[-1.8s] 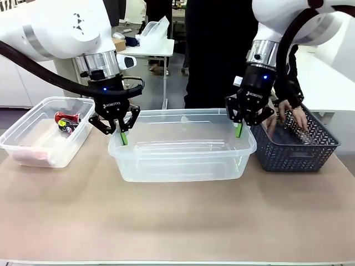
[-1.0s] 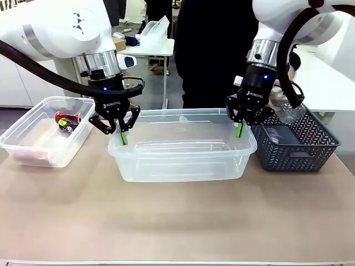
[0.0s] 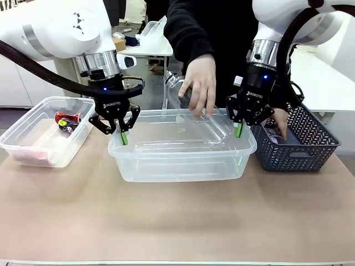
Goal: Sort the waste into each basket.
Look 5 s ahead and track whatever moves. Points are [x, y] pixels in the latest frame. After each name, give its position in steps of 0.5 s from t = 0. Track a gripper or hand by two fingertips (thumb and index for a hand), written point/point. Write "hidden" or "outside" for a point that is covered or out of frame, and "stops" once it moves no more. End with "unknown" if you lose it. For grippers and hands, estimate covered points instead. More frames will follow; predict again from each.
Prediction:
large clear cylindrical bottle: [199, 110] [183, 140] [183, 140] [183, 137] stops
crumpled clear plastic bottle: [268, 131] [275, 123] [240, 75] [194, 90] [179, 116] [166, 143] [161, 155] stops
bottle with blue cap and pink label: [275, 140] [276, 140] [275, 140] [273, 138] [274, 126] [249, 86] [209, 94] [193, 133] [192, 157] stops
hand on the left: [180, 95]/[209, 116] [203, 84]/[199, 98] [239, 65]/[232, 91] [200, 75]/[199, 100] [189, 84]/[194, 98] [213, 69]/[219, 81] [213, 91]/[205, 107] [198, 99]/[191, 115] [191, 84]/[195, 97] [167, 91]/[173, 106] [142, 83]/[142, 112]
hand on the right: [273, 126]/[285, 140] [272, 108]/[287, 119] [244, 66]/[248, 83] [266, 126]/[284, 141] [268, 111]/[281, 122] [251, 78]/[253, 89] outside outside outside [228, 80]/[224, 104] [224, 85]/[219, 111]

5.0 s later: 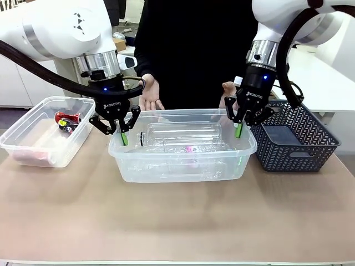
clear plastic bin: [183, 146] [175, 99] [170, 95] [172, 96] [171, 96] [172, 96] [173, 100] [174, 103] [173, 105] [172, 106] [172, 103]
large clear cylindrical bottle: [181, 137] [176, 92] [171, 90] [172, 91] [172, 91] [172, 91] [174, 94] stops
crumpled clear plastic bottle: [161, 155] [157, 106] [154, 100] [155, 102] [155, 102] [155, 102] [157, 105] [157, 108] stops
bottle with blue cap and pink label: [192, 157] [187, 116] [181, 111] [183, 112] [182, 112] [183, 112] [184, 116] [184, 120] [184, 122] [183, 124] [183, 120]
hand on the left: [142, 83]/[142, 112] [150, 64]/[141, 93] [139, 63]/[132, 89] [141, 65]/[133, 90] [140, 65]/[133, 90] [141, 66]/[133, 90] [145, 69]/[136, 95] [146, 71]/[137, 99] [146, 72]/[136, 101] [145, 73]/[135, 102] [142, 70]/[134, 100]
hand on the right: [224, 85]/[219, 111] [222, 80]/[214, 103] [215, 68]/[206, 94] [216, 68]/[206, 95] [215, 68]/[206, 94] [216, 68]/[207, 95] [217, 69]/[209, 99] [217, 71]/[209, 104] [216, 73]/[209, 106] [215, 74]/[208, 106] [212, 71]/[207, 103]
robot's left gripper: [126, 144]/[124, 144] [124, 100]/[123, 100] [125, 94]/[124, 94] [126, 95]/[125, 95] [126, 95]/[125, 95] [133, 93]/[117, 95] [136, 93]/[122, 95] [140, 84]/[114, 88] [142, 83]/[115, 87] [142, 83]/[115, 87] [144, 78]/[116, 81]
robot's right gripper: [238, 138]/[236, 137] [230, 102]/[228, 101] [219, 93]/[218, 93] [219, 93]/[218, 93] [219, 93]/[218, 93] [226, 94]/[211, 90] [225, 89]/[212, 85] [235, 89]/[210, 80] [235, 90]/[210, 82] [235, 90]/[210, 81] [242, 78]/[216, 69]

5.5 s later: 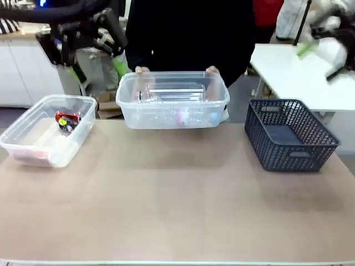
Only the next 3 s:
clear plastic bin: [172, 100] [177, 90] [166, 89] [142, 110] [118, 130] [114, 135] [114, 135]
large clear cylindrical bottle: [172, 94] [179, 85] [171, 83] [151, 107] [131, 130] [127, 135] [127, 135]
crumpled clear plastic bottle: [156, 106] [159, 94] [155, 87] [136, 104] [116, 122] [113, 125] [113, 125]
bottle with blue cap and pink label: [184, 117] [179, 105] [154, 97] [130, 117] [107, 137] [102, 141] [102, 141]
hand on the left: [138, 68]/[133, 98] [134, 64]/[130, 89] [144, 69]/[131, 80] [144, 86]/[135, 96] [144, 103]/[139, 112] [142, 109]/[137, 116] [148, 118]/[143, 125]
hand on the right: [210, 69]/[206, 100] [221, 66]/[215, 103] [206, 69]/[196, 114] [216, 92]/[212, 120] [226, 115]/[228, 126] [229, 117]/[231, 125] [236, 121]/[238, 128]
robot's left gripper: [123, 76]/[87, 83] [115, 87]/[82, 99] [123, 73]/[89, 86] [86, 18]/[67, 57] [86, 18]/[67, 57] [86, 18]/[67, 57] [68, 8]/[57, 53]
robot's right gripper: [322, 82]/[295, 59] [334, 104]/[312, 77] [325, 95]/[305, 65] outside [315, 91]/[329, 35] [312, 96]/[325, 41] [314, 95]/[327, 40]

